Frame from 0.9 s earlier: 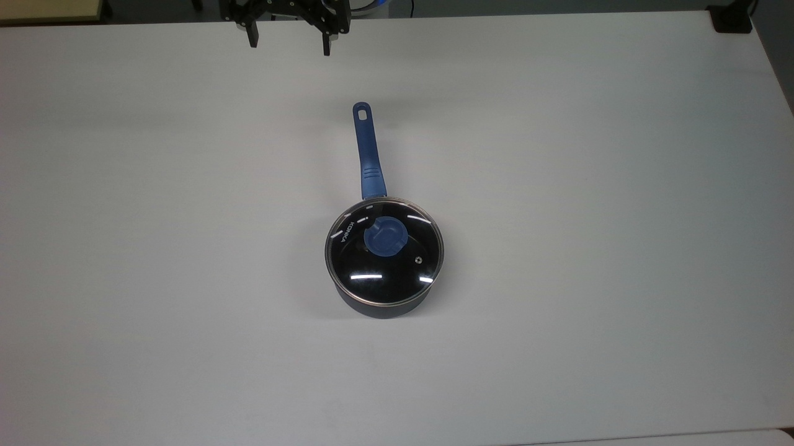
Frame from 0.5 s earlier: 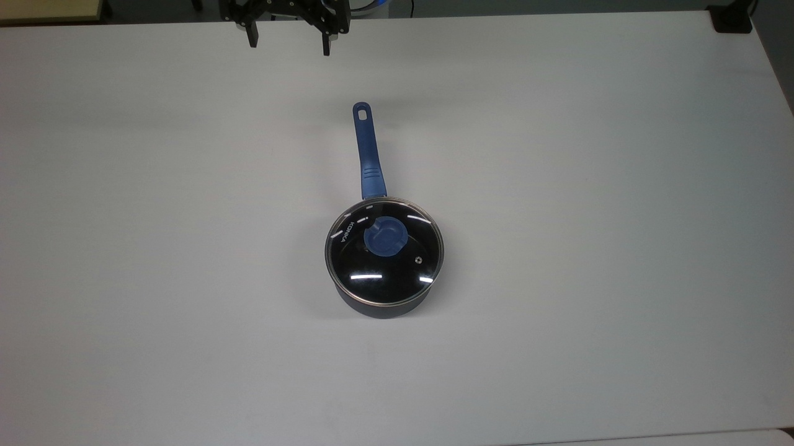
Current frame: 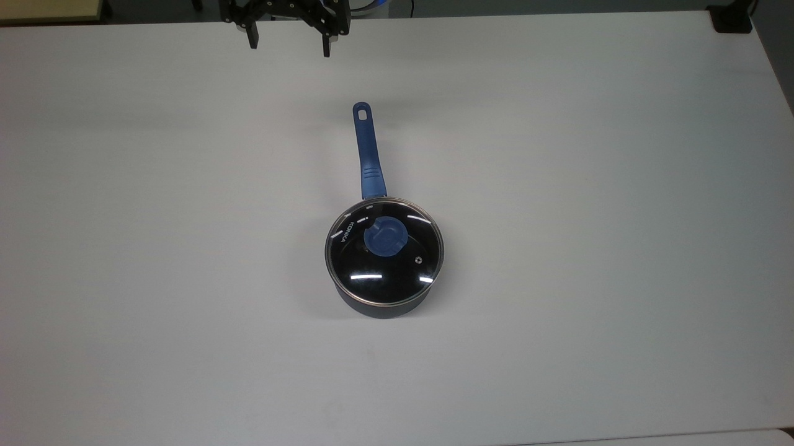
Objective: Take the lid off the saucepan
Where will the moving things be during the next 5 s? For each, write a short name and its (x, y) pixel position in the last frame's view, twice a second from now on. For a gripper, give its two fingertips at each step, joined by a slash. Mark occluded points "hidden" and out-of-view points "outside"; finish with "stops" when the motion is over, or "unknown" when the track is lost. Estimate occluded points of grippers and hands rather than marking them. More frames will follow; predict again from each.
glass lid with blue knob: (385, 250) (385, 250) (385, 250) (385, 250) (385, 250) (385, 250) (382, 249) (320, 235) (260, 184) (293, 166) (305, 173)
black two-finger gripper: (254, 47)/(328, 56) (282, 112)/(355, 116) (339, 182)/(395, 208) (356, 202)/(397, 241) (365, 226)/(406, 258) (368, 228)/(403, 252) (366, 227)/(401, 251) (298, 213)/(335, 233) (236, 168)/(275, 184) (273, 154)/(309, 163) (282, 161)/(323, 170)

